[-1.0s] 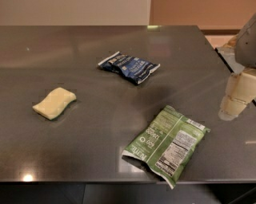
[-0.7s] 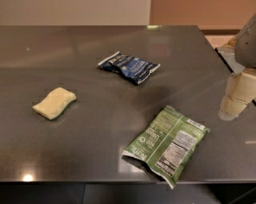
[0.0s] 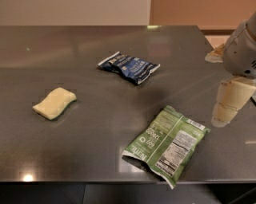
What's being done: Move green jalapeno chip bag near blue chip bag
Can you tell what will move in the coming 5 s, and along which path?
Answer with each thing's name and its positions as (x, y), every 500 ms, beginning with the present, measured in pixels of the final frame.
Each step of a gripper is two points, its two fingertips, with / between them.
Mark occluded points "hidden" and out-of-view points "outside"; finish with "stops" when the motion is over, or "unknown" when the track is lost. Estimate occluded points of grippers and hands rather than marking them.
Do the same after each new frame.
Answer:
green chip bag: (166, 144) (166, 144) (166, 144) (166, 144) (166, 143) (163, 130) (160, 121) (159, 114) (152, 97) (147, 82) (147, 77)
robot gripper: (218, 124)/(207, 59) (207, 134)/(192, 71) (197, 144)/(176, 84) (189, 150)/(166, 95) (188, 151)/(164, 102) (179, 140)/(167, 112) (174, 130)/(167, 113) (170, 120)/(165, 111) (162, 103)/(158, 96) (155, 88)/(153, 81) (153, 82)/(152, 71)

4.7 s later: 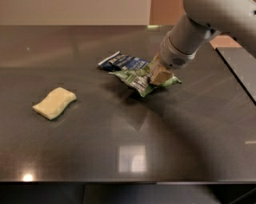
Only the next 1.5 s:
green chip bag: (146, 78) (148, 77) (150, 75) (152, 75)
robot gripper: (152, 83)/(151, 76) (154, 82)/(153, 68) (155, 80)/(155, 60) (156, 80)/(156, 55)

